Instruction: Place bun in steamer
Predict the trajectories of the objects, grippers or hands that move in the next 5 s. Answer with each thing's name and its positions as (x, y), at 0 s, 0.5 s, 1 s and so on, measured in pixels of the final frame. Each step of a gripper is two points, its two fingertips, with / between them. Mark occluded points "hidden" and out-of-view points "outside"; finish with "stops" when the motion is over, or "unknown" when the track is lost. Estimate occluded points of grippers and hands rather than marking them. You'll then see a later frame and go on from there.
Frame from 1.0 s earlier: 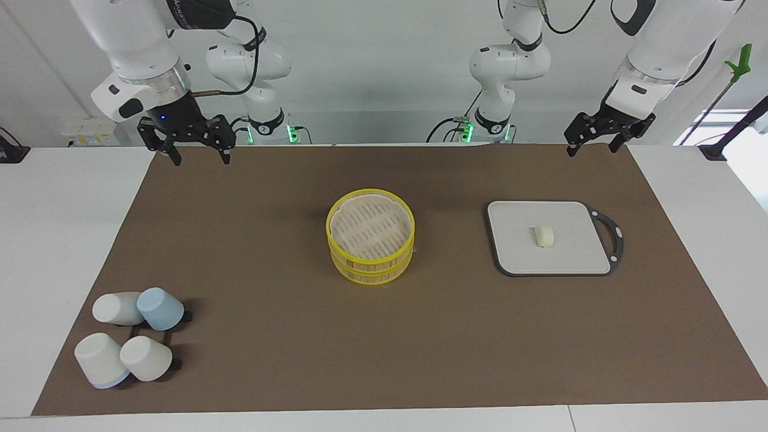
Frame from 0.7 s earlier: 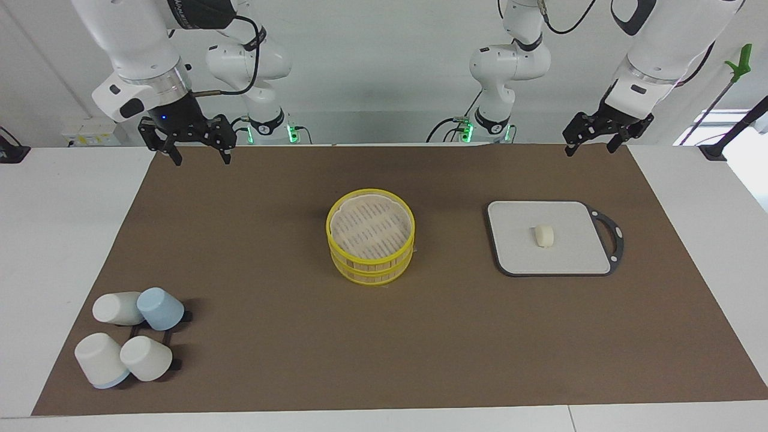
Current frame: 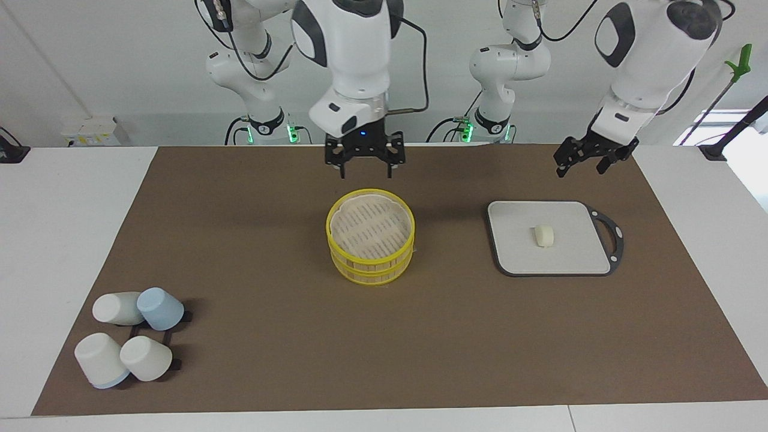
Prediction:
yellow bamboo steamer lid: (371, 228) (371, 228) (371, 228) (370, 228) (304, 213) (168, 182) (132, 181) (136, 185) (176, 187) (235, 195) (330, 219)
small white bun: (544, 236) (544, 236) (544, 236) (544, 238) (515, 232) (453, 219) (396, 231) (373, 243) (377, 240) (373, 241) hidden
robot's left gripper: (563, 173)/(600, 169) (531, 224)/(562, 222) (526, 235)/(555, 232) (534, 237)/(545, 236) (548, 234)/(551, 234) (473, 219)/(476, 218) (374, 229)/(378, 228) (368, 247)/(380, 242) (372, 241)/(402, 229) (426, 224)/(457, 211) (565, 169)/(601, 162)
robot's right gripper: (340, 175)/(382, 174) (384, 204)/(420, 201) (393, 209)/(427, 206) (401, 218)/(416, 216) (390, 206)/(394, 205) (230, 168)/(235, 167) (179, 167)/(183, 166) (188, 165)/(193, 163) (228, 170)/(232, 169) (276, 179)/(280, 178) (384, 212)/(388, 211)

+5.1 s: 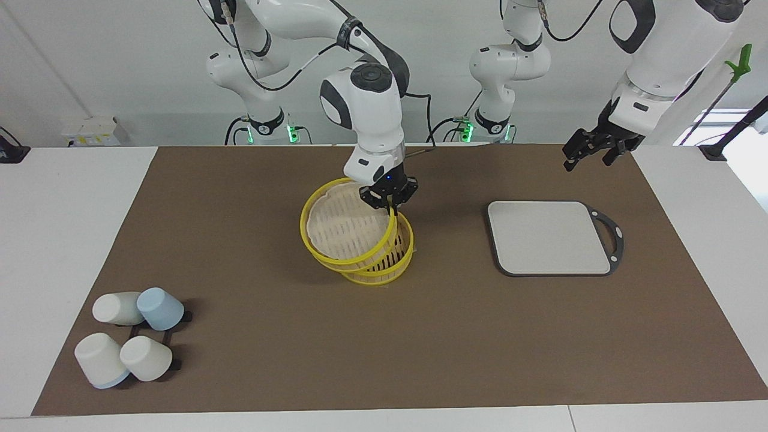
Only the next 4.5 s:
yellow bamboo steamer lid: (349, 224) (362, 226) (368, 228) stops
robot's right gripper: (390, 215)/(393, 214) (405, 220)/(408, 219) (408, 224)/(411, 224) (410, 223)/(413, 223) (410, 226)/(415, 225) (388, 225)/(419, 221) (252, 172)/(295, 174) (203, 161)/(248, 161) (192, 167)/(237, 166) (189, 168)/(234, 167)

